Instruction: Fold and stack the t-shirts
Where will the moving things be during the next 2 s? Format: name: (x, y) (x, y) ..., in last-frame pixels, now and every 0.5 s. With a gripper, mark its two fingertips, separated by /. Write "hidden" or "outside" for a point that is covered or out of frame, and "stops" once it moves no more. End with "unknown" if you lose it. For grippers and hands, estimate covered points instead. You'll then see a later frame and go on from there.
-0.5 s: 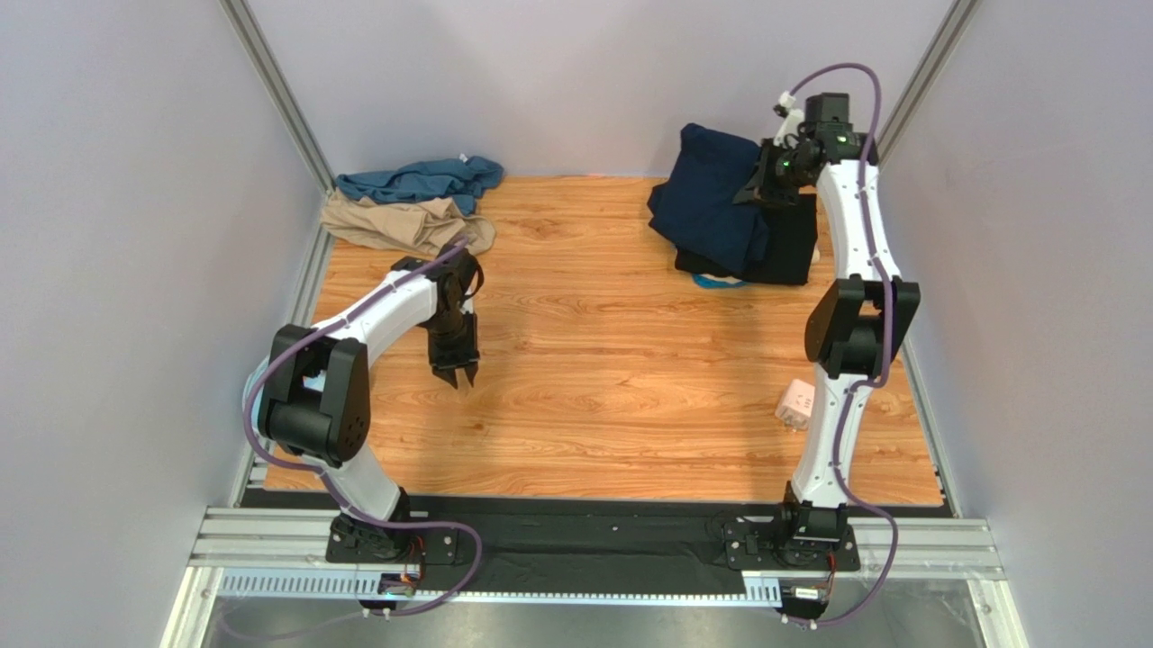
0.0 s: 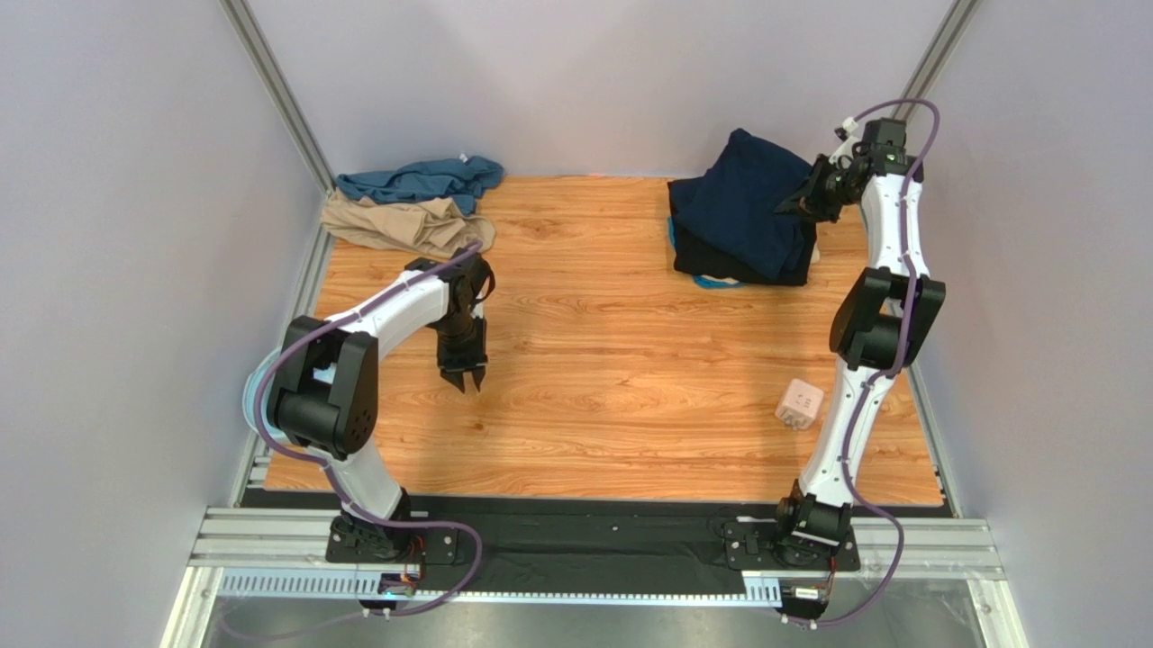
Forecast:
robot's left gripper: (466, 389)/(478, 388) (469, 393)/(481, 392) (475, 394)/(486, 393) (491, 351)/(491, 351) (500, 298)/(503, 297)
robot's right gripper: (781, 214)/(782, 215) (776, 220)/(789, 229) (844, 207)/(860, 218) (749, 267)/(749, 268) (644, 322)/(655, 326)

